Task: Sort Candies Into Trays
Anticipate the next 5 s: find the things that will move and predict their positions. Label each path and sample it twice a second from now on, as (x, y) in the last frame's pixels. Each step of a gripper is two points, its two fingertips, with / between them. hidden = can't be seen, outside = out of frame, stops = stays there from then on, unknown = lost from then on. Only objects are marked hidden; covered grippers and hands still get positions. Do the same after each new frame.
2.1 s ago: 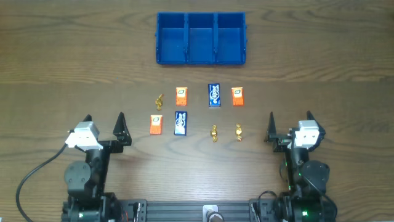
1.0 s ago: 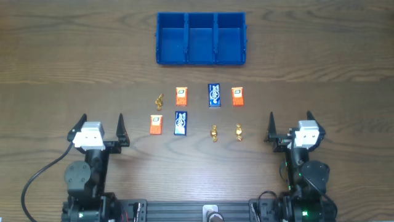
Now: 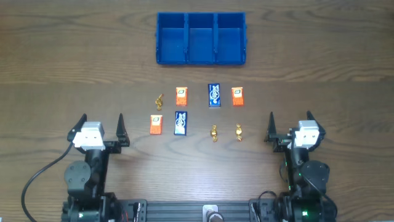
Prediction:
orange Tic Tac box: (156, 125) (156, 125) (156, 125) (156, 125) (156, 125) (156, 124) (157, 123) hidden (171, 33) (172, 41) (172, 48)
left gripper: (85, 113)/(121, 113) (85, 113)/(121, 113) (94, 110)/(130, 110) (121, 111)/(154, 112) (142, 123)/(167, 123) (148, 124)/(165, 124) (156, 86)/(168, 86) (164, 30)/(176, 30) (166, 41)/(180, 41) (169, 71)/(187, 71) (172, 101)/(195, 101)

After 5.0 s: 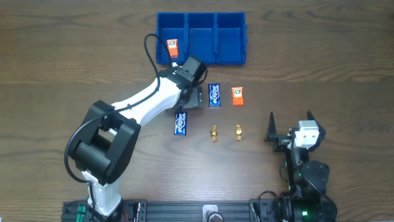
orange Tic Tac box: (237, 96) (237, 96) (237, 96) (237, 96) (237, 96) (237, 96) hidden hidden hidden (172, 46) (171, 48)
left gripper: (172, 101)/(195, 101) (175, 68)/(191, 68) (174, 41)/(187, 41) (173, 39)/(188, 39) (208, 63)/(235, 63) (230, 97)/(252, 97) (233, 96)/(245, 96) (219, 85)/(232, 85) (189, 61)/(201, 61) (158, 46)/(172, 46) (124, 66)/(148, 66)

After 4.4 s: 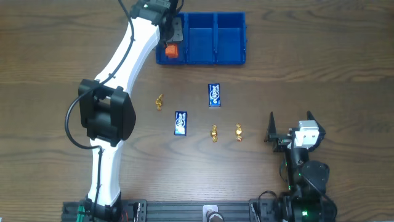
blue Eclipse mint tin: (180, 123) (180, 123) (180, 123) (180, 123) (180, 123) (180, 123) (180, 123) (180, 123) (180, 123) (182, 120) (189, 108)
left gripper: (165, 42)/(177, 42) (130, 62)/(153, 62) (96, 82)/(129, 83) (78, 97)/(116, 98) (85, 104)/(121, 105) (92, 111)/(126, 112) stops
right gripper: (272, 112)/(308, 111) (272, 112)/(308, 111) (272, 112)/(308, 111) (272, 112)/(308, 111) (272, 112)/(308, 111) (272, 112)/(308, 111) (244, 97)/(280, 97) (209, 79)/(244, 79) (186, 102)/(215, 102) (170, 118)/(193, 118) (181, 106)/(195, 106)

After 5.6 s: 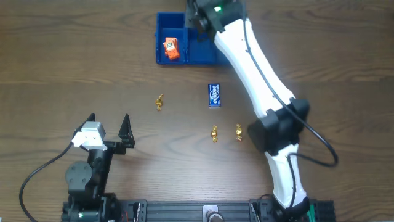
right gripper: (198, 26)/(210, 26) (193, 37)/(206, 37) (194, 59)/(214, 59) (196, 80)/(222, 80) (198, 96)/(228, 96) (203, 92)/(228, 92) (207, 89)/(220, 89) (198, 63)/(211, 63) (195, 39)/(207, 39) (196, 42)/(209, 42) (179, 64)/(196, 64)

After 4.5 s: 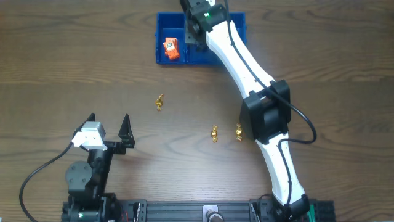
gold-wrapped candy: (159, 102) hidden hidden hidden (159, 102) hidden hidden (229, 46) hidden hidden (228, 52)
right gripper: (196, 42)/(209, 42) (179, 64)/(196, 64) (162, 86)/(184, 86) (150, 103)/(172, 103) (156, 102)/(164, 102) (192, 61)/(200, 61) (226, 29)/(233, 29) (225, 35)/(241, 35) (211, 62)/(236, 62) (201, 104)/(231, 104) (200, 131)/(227, 131)

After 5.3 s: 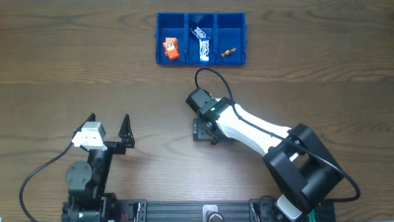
right gripper: (203, 131)/(225, 131) (209, 131)/(220, 131) (212, 111)/(218, 111) (223, 58)/(230, 58) (228, 41)/(241, 41) (223, 57)/(247, 57) (223, 93)/(251, 93) (227, 124)/(251, 124) (232, 128)/(247, 128) (236, 129)/(242, 129) (234, 98)/(240, 98)

